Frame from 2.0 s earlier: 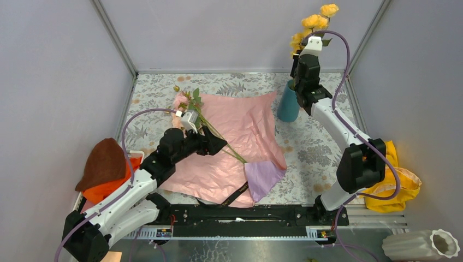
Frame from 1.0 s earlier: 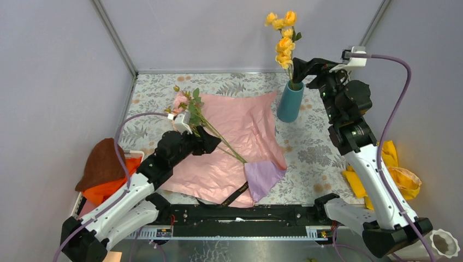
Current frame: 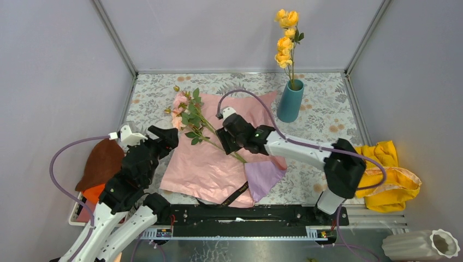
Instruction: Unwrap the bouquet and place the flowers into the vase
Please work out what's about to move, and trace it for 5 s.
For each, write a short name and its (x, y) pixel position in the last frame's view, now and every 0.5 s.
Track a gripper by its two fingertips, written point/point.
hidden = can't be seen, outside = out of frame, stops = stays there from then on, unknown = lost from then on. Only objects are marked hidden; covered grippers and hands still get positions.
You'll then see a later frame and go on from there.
pink flower stem: (202, 119) (202, 119) (202, 119) (198, 122) (195, 125) (193, 127) (196, 124) (199, 120) (211, 133) (224, 151) (226, 153)
robot's left gripper: (162, 138)/(176, 129) (162, 140)/(176, 131) (168, 141)/(183, 132) (197, 138)/(210, 132) (210, 135)/(220, 130) (209, 142)/(218, 135) (217, 140)/(220, 138) (217, 138)/(218, 137) (219, 143)/(221, 143) (219, 145)/(220, 146) (209, 145)/(213, 144)
robot's right gripper: (224, 147)/(235, 140) (230, 150)/(233, 148) (232, 147)/(232, 147) (225, 140)/(225, 140) (225, 147)/(225, 147) (224, 147)/(224, 147) (224, 152)/(224, 152) (225, 148)/(231, 144) (218, 115)/(230, 110) (223, 126)/(232, 123) (229, 148)/(236, 146)

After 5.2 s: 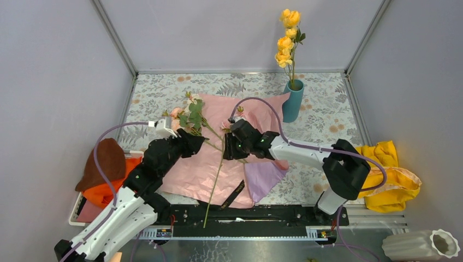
pink flower stem: (226, 153) (224, 153) (220, 153) (218, 153) (218, 153) (219, 134) (226, 131) (222, 129) (217, 126) stops
black ribbon: (229, 199) (229, 199) (229, 199) (231, 200) (239, 200) stops
robot's left gripper: (198, 139)/(204, 137) (195, 142)/(202, 139) (195, 144)/(203, 141) (196, 145)/(203, 143) (196, 146)/(204, 143) (205, 139)/(214, 136) (219, 132)/(223, 130) (216, 133)/(221, 132) (218, 134)/(223, 133) stops
robot's right gripper: (224, 157)/(230, 156) (216, 166)/(221, 166) (216, 169)/(217, 169) (215, 169)/(218, 169) (216, 170)/(216, 170) (219, 156)/(219, 156) (224, 155)/(224, 155) (226, 151)/(226, 151) (218, 153)/(218, 153) (216, 154)/(219, 153) (219, 132)/(234, 126)

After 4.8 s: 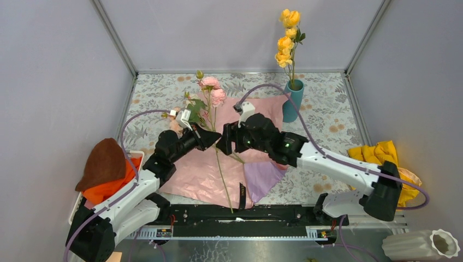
pink flower stem: (216, 128) (217, 129) (216, 129) (217, 125) (236, 97) (291, 44) (308, 34) (302, 31) (304, 40) (299, 44) (303, 45)
robot's left gripper: (221, 133)/(221, 133) (223, 134)/(223, 134) (222, 134)/(222, 134) (219, 133)/(222, 134) (199, 120)/(209, 122) (197, 122)/(207, 122) (196, 122)/(207, 121) (196, 123)/(207, 122) (197, 125)/(208, 124) (197, 128)/(209, 127) (197, 129)/(209, 128)
robot's right gripper: (217, 145)/(231, 139) (212, 124)/(228, 118) (208, 111)/(215, 108) (209, 108)/(209, 108) (230, 80)/(230, 80) (320, 2)/(320, 2) outside (317, 1)/(317, 1) (305, 38)/(306, 38) (292, 50)/(315, 53) (310, 44)/(336, 50)

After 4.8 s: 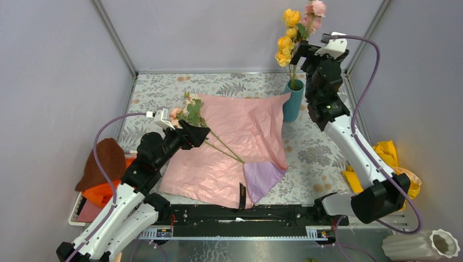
white flower stem: (207, 123) (207, 123) (207, 123) (207, 123) (207, 123) (209, 121) (213, 117) (205, 126) (201, 131) stops
robot's left gripper: (197, 129)/(209, 128) (193, 129)/(205, 127) (170, 121)/(182, 117) (159, 128)/(172, 121) (164, 131)/(177, 123) (165, 132)/(178, 124) (182, 135)/(194, 129) (202, 134)/(210, 132) (206, 142)/(213, 137) (212, 151)/(218, 144) (219, 145)/(221, 142)
robot's right gripper: (301, 44)/(327, 50) (313, 48)/(337, 51) (242, 85)/(258, 77) (227, 135)/(235, 131) (236, 155)/(241, 152) (239, 157)/(239, 156) (237, 155)/(237, 155) (225, 146)/(225, 146) (227, 148)/(227, 147) stops

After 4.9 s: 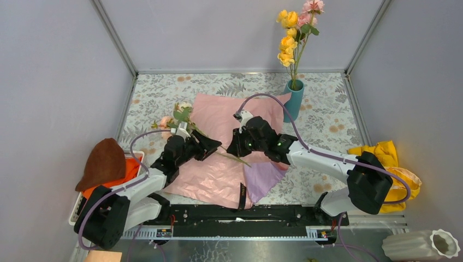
white flower stem: (202, 131) (208, 128) (213, 127) (215, 128) (218, 130) (217, 130) (215, 130) (214, 130) (217, 121) (245, 81) (283, 45)
robot's left gripper: (217, 146)/(220, 141) (223, 142)/(223, 142) (223, 143)/(223, 143) (221, 144)/(221, 144) (220, 148)/(220, 148) stops
robot's right gripper: (228, 150)/(228, 150) (230, 156)/(230, 156) (228, 153)/(236, 149) (224, 128)/(236, 125) (219, 116)/(227, 115) (217, 115)/(222, 115) (213, 115)/(217, 115) (212, 118)/(213, 118) (213, 115)/(213, 115) (231, 83)/(231, 83) (302, 32)/(302, 32)

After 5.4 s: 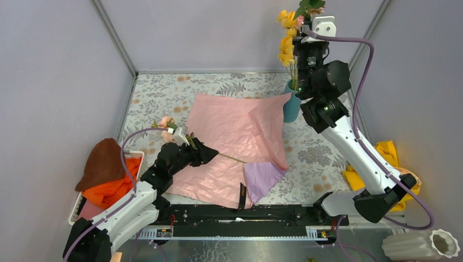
white flower stem: (305, 33) (306, 30) (305, 30) (307, 38) (309, 43) (310, 43) (306, 42) (301, 46) (297, 50) stops
robot's left gripper: (210, 153)/(218, 151) (210, 153)/(218, 152) (210, 154)/(218, 152) (210, 153)/(218, 151) (210, 153)/(218, 151) (210, 153)/(218, 151) (210, 153)/(218, 151) (211, 153)/(219, 151) (211, 153)/(219, 152) (211, 154)/(219, 152) (205, 142)/(214, 140)
robot's right gripper: (308, 16)/(308, 16) (319, 7)/(319, 7) (312, 13)/(312, 13) (305, 38)/(305, 38) (307, 41)/(307, 41) (311, 44)/(311, 44) (306, 36)/(306, 36) (306, 30)/(306, 30) (293, 65)/(302, 65) (300, 61)/(325, 65) (289, 59)/(314, 57)

